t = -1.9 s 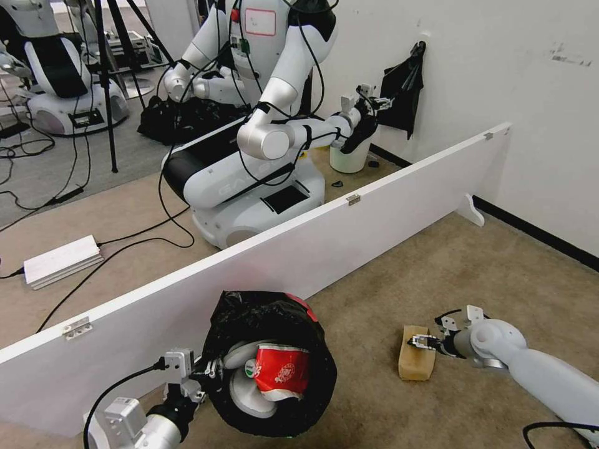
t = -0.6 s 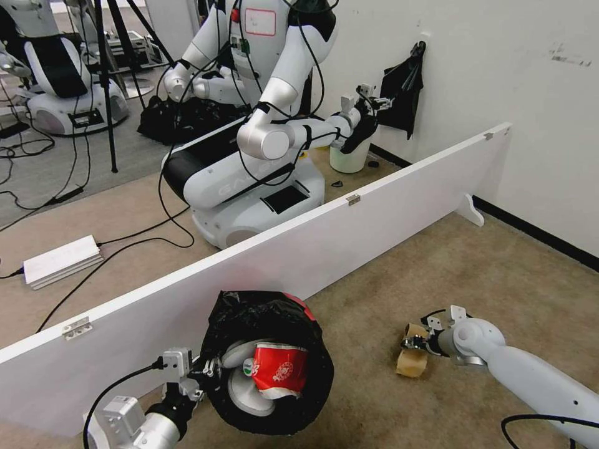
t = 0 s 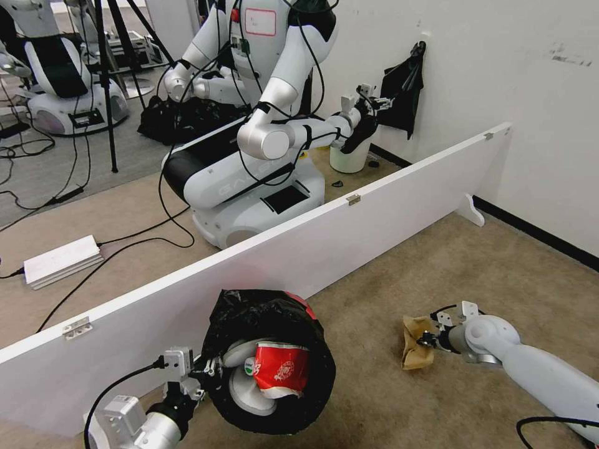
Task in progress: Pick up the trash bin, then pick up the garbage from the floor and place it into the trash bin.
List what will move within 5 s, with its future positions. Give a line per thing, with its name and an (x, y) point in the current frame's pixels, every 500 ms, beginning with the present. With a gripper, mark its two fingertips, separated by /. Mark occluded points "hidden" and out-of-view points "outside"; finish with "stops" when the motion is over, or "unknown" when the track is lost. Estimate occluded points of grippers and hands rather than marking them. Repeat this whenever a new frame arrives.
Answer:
trash bin with black liner: (269, 361) (274, 365) (279, 369) (286, 373) (293, 378) (295, 373) (296, 375) (302, 373) (309, 370) (312, 363) (314, 361)
brown paper bag: (418, 342) (444, 333) (462, 319) (448, 284) (434, 250) (389, 232) (345, 237) (334, 252) (323, 267) (313, 273) (285, 283)
robot's left gripper: (227, 338)/(227, 338) (231, 339)/(231, 339) (237, 342)/(237, 342) (245, 347)/(245, 347) (254, 353)/(254, 353) (255, 345)/(255, 345) (257, 347)/(257, 347) (265, 346)/(265, 346) (269, 340)/(269, 340) (270, 327)/(271, 327) (273, 323)/(273, 323)
robot's right gripper: (420, 340)/(420, 340) (438, 340)/(438, 340) (469, 320)/(469, 320) (475, 288)/(475, 288) (441, 251)/(441, 251) (383, 226)/(383, 226) (341, 232)/(341, 233) (321, 251)/(321, 251) (320, 262)/(320, 262) (310, 268)/(310, 268) (285, 276)/(285, 277)

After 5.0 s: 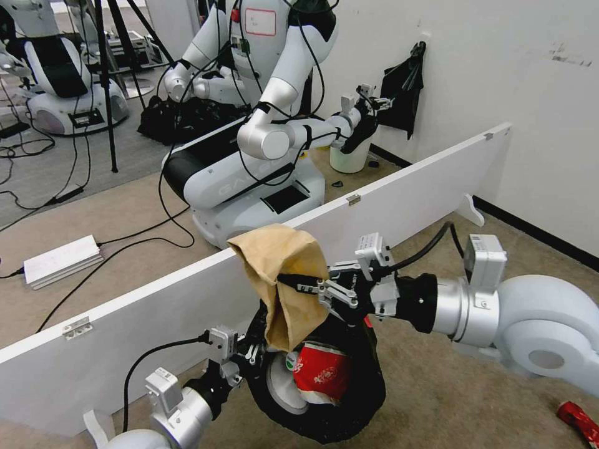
trash bin with black liner: (314, 361) (315, 359) (315, 357) (314, 357) (314, 356) (316, 357) (314, 360) (313, 358) (314, 349) (315, 339) (315, 330)
brown paper bag: (285, 283) (289, 284) (293, 285) (297, 285) (300, 283) (302, 270) (301, 257) (301, 260) (300, 267) (298, 274) (297, 281)
robot's left gripper: (273, 323)/(273, 323) (275, 320)/(275, 320) (274, 317)/(274, 317) (272, 315)/(272, 315) (272, 314)/(272, 314) (273, 316)/(273, 316) (273, 324)/(274, 324) (273, 322)/(273, 322) (270, 311)/(270, 311) (270, 301)/(271, 301) (271, 295)/(271, 295)
robot's right gripper: (285, 276)/(285, 277) (280, 285)/(280, 285) (288, 287)/(288, 287) (292, 289)/(292, 289) (296, 296)/(296, 296) (301, 264)/(301, 265) (297, 252)/(297, 252) (295, 257)/(295, 257) (301, 266)/(301, 266) (295, 275)/(295, 275) (296, 278)/(296, 278)

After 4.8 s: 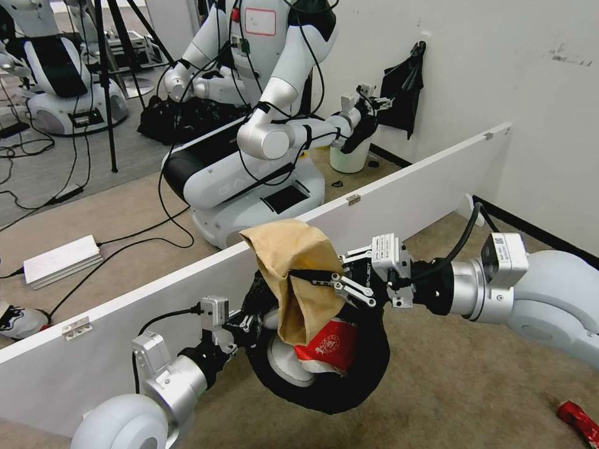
trash bin with black liner: (315, 333) (313, 326) (312, 319) (310, 313) (309, 308) (309, 307) (309, 309) (307, 314) (306, 315) (304, 311) (304, 310)
brown paper bag: (297, 278) (297, 285) (298, 292) (298, 296) (296, 298) (297, 299) (297, 298) (292, 290) (287, 286) (290, 297) (292, 298)
robot's left gripper: (271, 297)/(271, 297) (270, 293)/(270, 293) (266, 286)/(266, 286) (265, 286)/(265, 286) (267, 283)/(267, 283) (268, 281)/(268, 281) (265, 284)/(265, 284) (263, 288)/(263, 288) (264, 289)/(264, 289) (262, 285)/(262, 285) (260, 283)/(261, 283)
robot's right gripper: (296, 273)/(296, 273) (296, 287)/(296, 287) (299, 291)/(299, 291) (301, 294)/(300, 295) (300, 296)/(300, 296) (303, 295)/(303, 297) (306, 295)/(306, 297) (294, 284)/(294, 284) (285, 281)/(285, 282) (290, 293)/(290, 293) (298, 296)/(298, 296)

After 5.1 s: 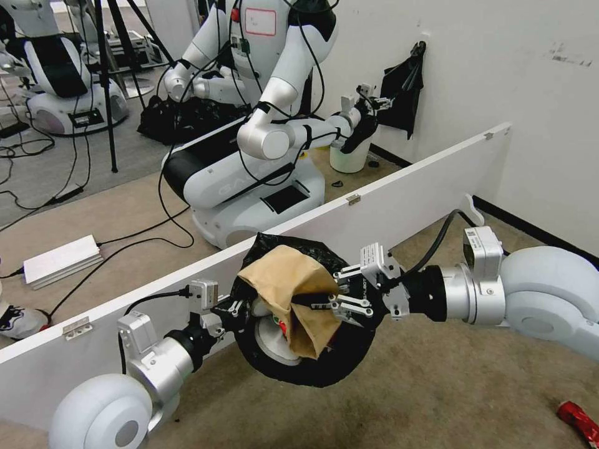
trash bin with black liner: (304, 310) (305, 310) (305, 310) (304, 313) (303, 320) (301, 327) (300, 333) (299, 336) (299, 337) (300, 339) (302, 341)
brown paper bag: (292, 297) (290, 304) (287, 311) (285, 317) (284, 322) (282, 326) (282, 329) (283, 331) (284, 330) stops
robot's left gripper: (261, 283)/(261, 283) (264, 283)/(264, 283) (264, 282)/(264, 282) (262, 287)/(262, 287) (259, 299)/(260, 299) (260, 302)/(260, 302) (259, 306)/(259, 306) (257, 309)/(257, 309) (257, 309)/(257, 309) (258, 310)/(258, 310) (259, 313)/(259, 313)
robot's right gripper: (297, 293)/(296, 299) (302, 275)/(294, 315) (307, 268)/(296, 324) (310, 265)/(299, 318) (316, 262)/(304, 314) (321, 263)/(310, 314) (323, 260)/(311, 311) (325, 259)/(313, 309) (328, 256)/(316, 303) (335, 252)/(322, 296) (339, 251)/(326, 294)

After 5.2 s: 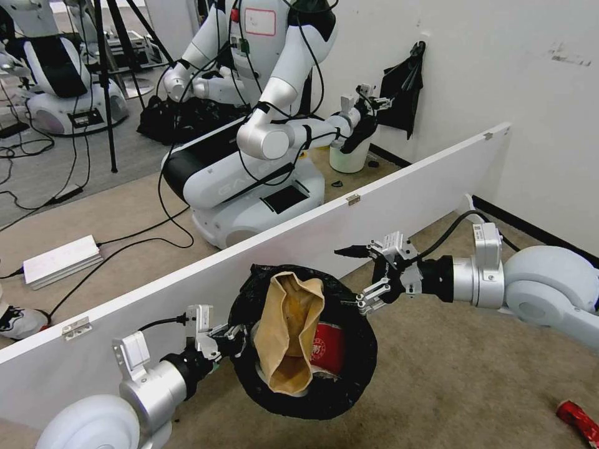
brown paper bag: (288, 331) (292, 334) (297, 336) (297, 336) (293, 342) (293, 340) (293, 338) (292, 338) (296, 337) (299, 335) (299, 331)
robot's right gripper: (339, 252)/(326, 295) (337, 253)/(323, 293) (338, 253)/(324, 294) (344, 246)/(330, 288) (347, 241)/(332, 283) (343, 245)/(329, 288) (345, 243)/(331, 289) (352, 227)/(334, 272) (369, 209)/(345, 248) (411, 188)/(375, 214) (416, 196)/(381, 219)

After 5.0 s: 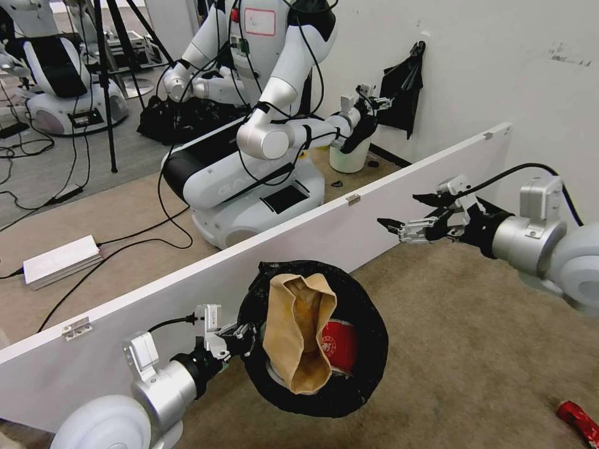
trash bin with black liner: (313, 339) (312, 338) (312, 338) (313, 340) (317, 342) (321, 346) (324, 352) (326, 356) (328, 360) stops
brown paper bag: (299, 331) (298, 331) (298, 331) (300, 333) (304, 336) (308, 341) (312, 347) (315, 352) (317, 355) stops
robot's left gripper: (270, 311)/(270, 311) (269, 311)/(269, 311) (269, 310)/(269, 310) (271, 311)/(271, 311) (275, 313)/(275, 313) (278, 319)/(278, 319) (280, 321)/(280, 321) (283, 325)/(283, 325) stops
robot's right gripper: (416, 196)/(381, 219) (437, 195)/(401, 214) (450, 199)/(412, 218) (468, 199)/(428, 219) (490, 213)/(446, 238) (513, 234)/(464, 258) (528, 240)/(476, 264) (534, 243)/(480, 266) stops

